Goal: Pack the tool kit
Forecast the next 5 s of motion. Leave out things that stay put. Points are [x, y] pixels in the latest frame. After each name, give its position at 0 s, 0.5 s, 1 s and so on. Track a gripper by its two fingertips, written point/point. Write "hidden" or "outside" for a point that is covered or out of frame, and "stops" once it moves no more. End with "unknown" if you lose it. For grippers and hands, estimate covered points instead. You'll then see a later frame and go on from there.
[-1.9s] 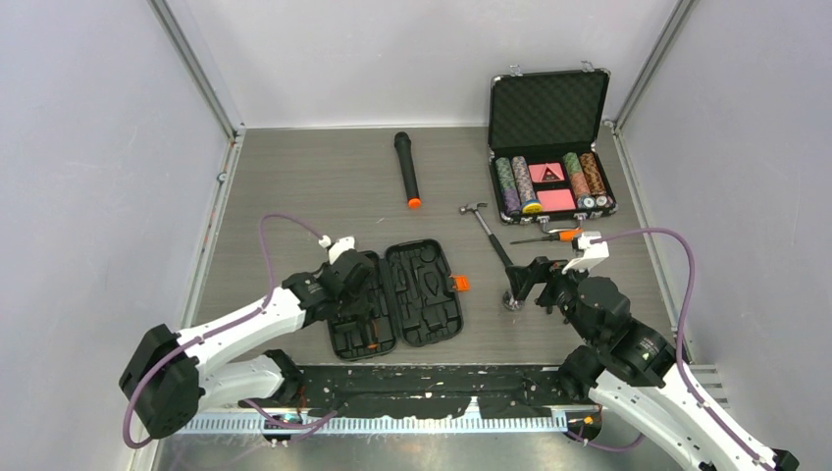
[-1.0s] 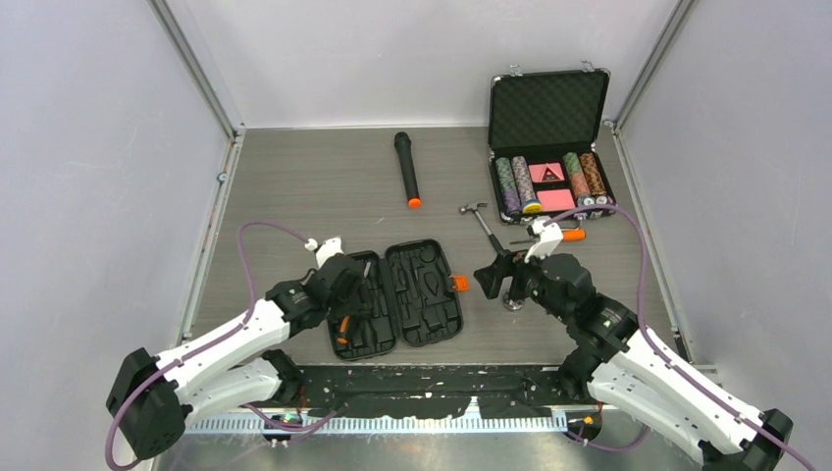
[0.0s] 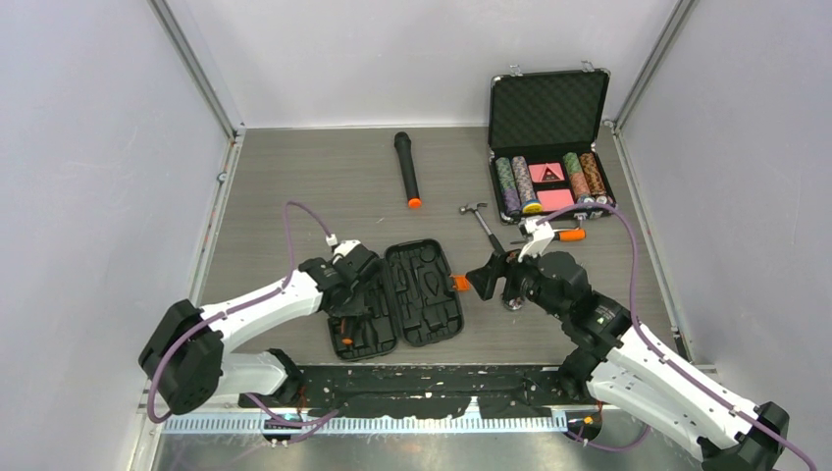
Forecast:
black plastic tool case: [394, 299] [398, 299] [398, 299] [398, 299] [396, 300] [395, 301] [398, 300] [417, 298] stops
screwdriver with black and orange handle: [352, 310] [360, 312] [366, 319] [368, 318] [367, 317] [365, 316] [369, 316] [395, 319] stops
robot's left gripper: [351, 310]/[355, 310] [361, 311]/[365, 310] [370, 321]/[374, 319] [371, 319]/[377, 316] [365, 323]/[378, 315] [353, 318]/[365, 313] [322, 319]/[336, 312] [356, 339]/[366, 335] [355, 301]/[366, 297] [366, 287]/[375, 285] [372, 288]/[379, 286]
robot's right gripper: [468, 274]/[496, 267] [471, 275]/[499, 267] [472, 276]/[500, 268] [472, 277]/[500, 268] [469, 279]/[496, 270] [452, 289]/[474, 280] [422, 311]/[442, 301] [454, 289]/[478, 284] [435, 288]/[455, 278] [415, 333]/[430, 324] [409, 338]/[421, 331]

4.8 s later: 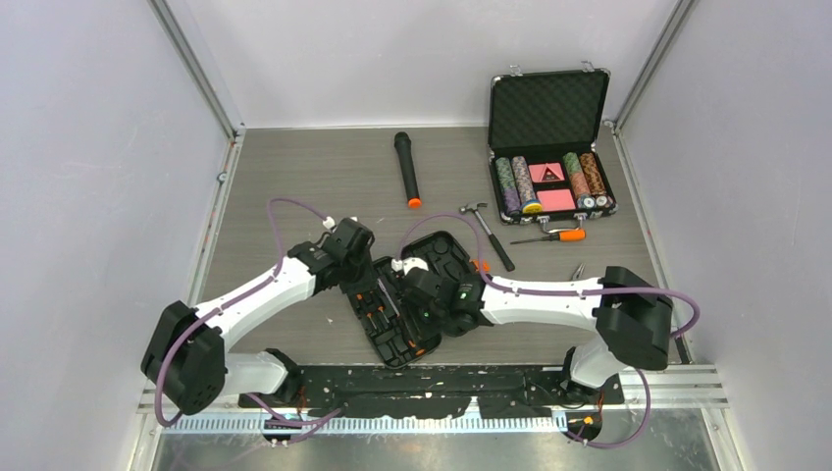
screwdriver with black and orange handle: [400, 319] [400, 320] [400, 320] [400, 320] [400, 320] [400, 320] [398, 321] [398, 324] [400, 322] [392, 311] [383, 304]
robot's left gripper: [370, 288]/[378, 286] [375, 290]/[379, 289] [382, 284]/[384, 283] [383, 286]/[384, 286] [384, 290]/[384, 290] [384, 290]/[384, 290] [385, 292]/[385, 292] [387, 294]/[388, 294] [396, 290]/[398, 289] [360, 250]/[380, 238] [284, 252]/[317, 236]
robot's right gripper: [408, 336]/[422, 328] [411, 340]/[419, 336] [411, 340]/[419, 336] [411, 340]/[419, 336] [411, 340]/[418, 336] [410, 341]/[418, 336] [411, 342]/[419, 338] [406, 344]/[412, 342] [409, 344]/[415, 342] [403, 330]/[408, 328] [383, 322]/[388, 320]

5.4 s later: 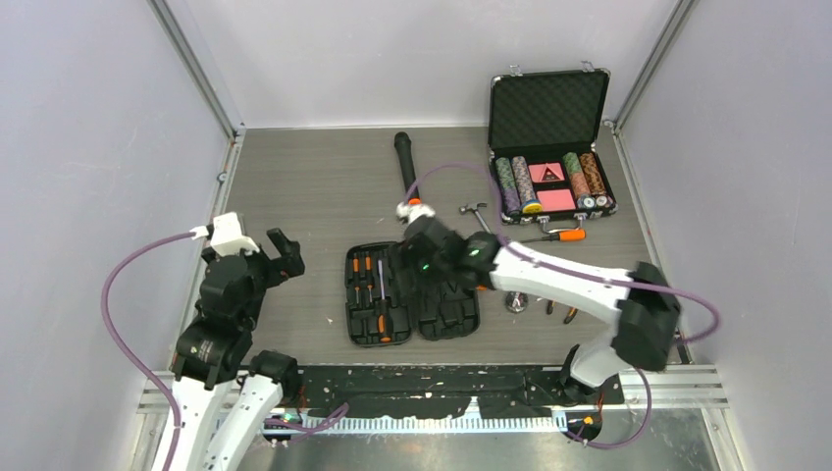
screwdriver with thick orange handle: [551, 237] [551, 237] [551, 237] [552, 238] [554, 243] [556, 242] [553, 252] [552, 259] [554, 264] [538, 237] [474, 250]
robot's right gripper: [398, 284]/[424, 274] [537, 218]/[573, 234] [567, 220]/[591, 243] [569, 228]/[582, 244] [575, 237]/[582, 247] [579, 222]/[587, 230] [570, 221]/[579, 227] [568, 244]/[577, 250] [563, 244]/[571, 250] [555, 213]/[566, 218] [440, 211]/[451, 210]

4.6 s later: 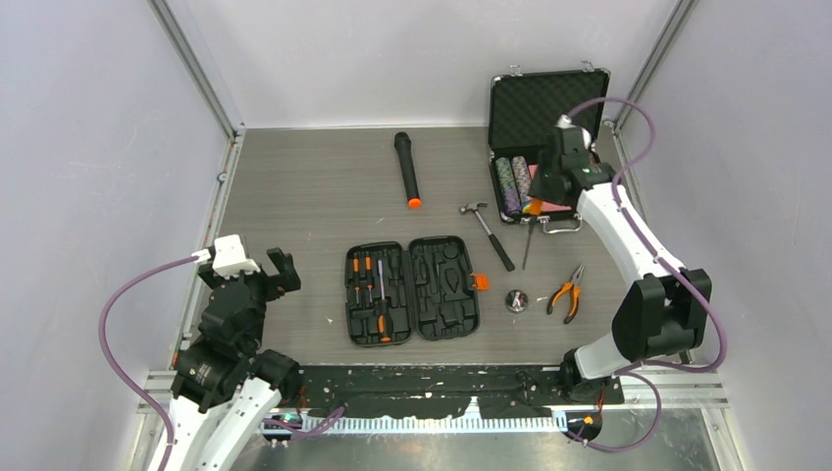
screwdriver with black and orange handle: [383, 303] [383, 303] [383, 303] [384, 303] [386, 301] [386, 301] [387, 303] [394, 319] stops
screwdriver with thick orange handle: [532, 226] [450, 260] [398, 283] [397, 286] [401, 284] [402, 282] [402, 283] [403, 296] stops
robot's left gripper: [245, 262]/[289, 252] [245, 262]/[289, 252] [246, 262]/[289, 253] [249, 262]/[292, 254] [286, 261]/[325, 258] [322, 277]/[354, 267] [343, 312]/[356, 307] [357, 343]/[371, 336] [353, 293]/[366, 288] [364, 268]/[376, 264] [366, 274]/[379, 270]
robot's right gripper: [532, 194]/[544, 197] [415, 230]/[426, 229] [383, 250]/[393, 250] [388, 253]/[399, 254] [388, 250]/[406, 251] [409, 255]/[420, 254] [425, 297]/[433, 295] [426, 297]/[434, 295] [418, 306]/[424, 303] [418, 315]/[423, 312] [416, 318]/[423, 315]

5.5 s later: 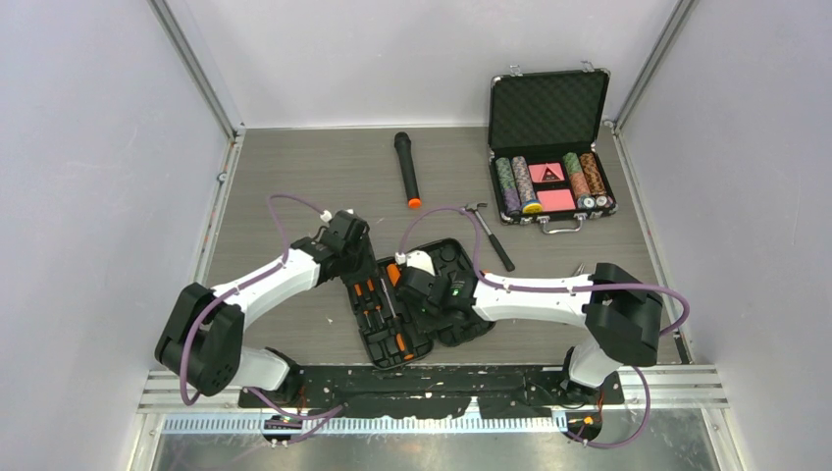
robot's left gripper: [368, 277]/[379, 273] [371, 278]/[382, 274] [372, 279]/[383, 275] [374, 279]/[384, 275] [386, 267]/[392, 264] [395, 268]/[397, 267] [399, 267]/[400, 267] [397, 266]/[403, 264] [382, 261]/[393, 256] [386, 271]/[392, 268] [391, 271]/[393, 270]

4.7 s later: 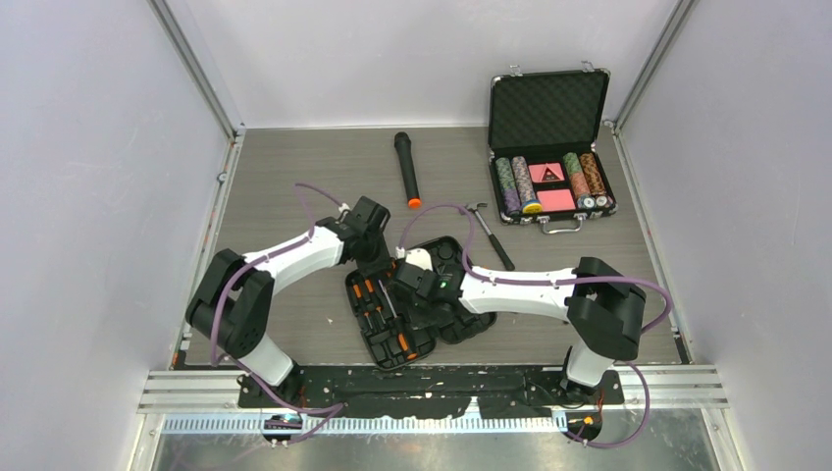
black plastic tool case: [421, 302] [421, 302] [422, 301] [422, 301] [421, 302] [422, 302] [419, 302] [411, 301] [411, 301] [397, 299] [395, 299]
screwdriver with black and orange handle: [398, 321] [398, 321] [398, 320] [395, 319] [394, 319] [394, 319] [393, 319] [387, 320] [387, 320] [368, 314] [367, 314]
screwdriver with thick orange handle: [404, 294] [406, 295] [407, 294] [406, 294] [406, 294] [406, 294] [403, 293] [394, 293] [394, 293] [380, 288] [378, 288]
robot's left gripper: [387, 272]/[392, 270] [392, 271]/[394, 270] [396, 271]/[397, 270] [396, 271]/[398, 270] [395, 269]/[397, 269] [395, 269]/[396, 268] [376, 271]/[395, 263] [332, 261]/[365, 250] [315, 316]/[344, 307] [311, 301]/[330, 292] [304, 262]/[336, 248]
robot's right gripper: [417, 321]/[418, 321] [417, 322]/[418, 322] [418, 323]/[419, 323] [415, 325]/[416, 325] [415, 327]/[416, 326] [411, 324]/[418, 322] [465, 254]/[494, 253] [479, 238]/[505, 234] [477, 221]/[492, 218] [479, 219]/[481, 219] [476, 211]/[479, 210]

